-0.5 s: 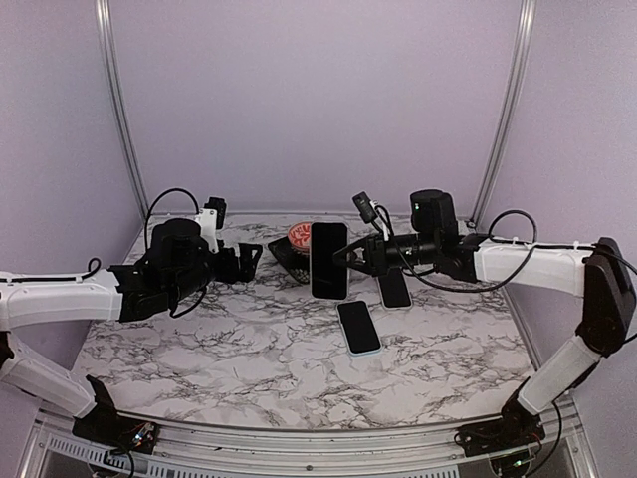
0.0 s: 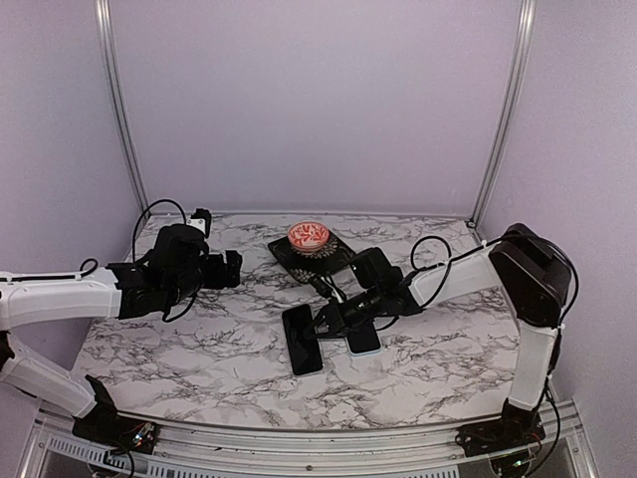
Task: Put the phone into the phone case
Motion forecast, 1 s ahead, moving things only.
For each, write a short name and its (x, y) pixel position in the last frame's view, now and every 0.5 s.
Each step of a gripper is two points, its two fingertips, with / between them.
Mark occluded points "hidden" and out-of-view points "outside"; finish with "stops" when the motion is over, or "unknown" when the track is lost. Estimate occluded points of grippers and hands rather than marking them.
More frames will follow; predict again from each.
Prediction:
robot's left gripper: (201, 258)/(241, 259) (198, 257)/(237, 257) (143, 236)/(183, 228)
robot's right gripper: (306, 334)/(307, 334) (307, 320)/(316, 320) (381, 230)/(408, 229)

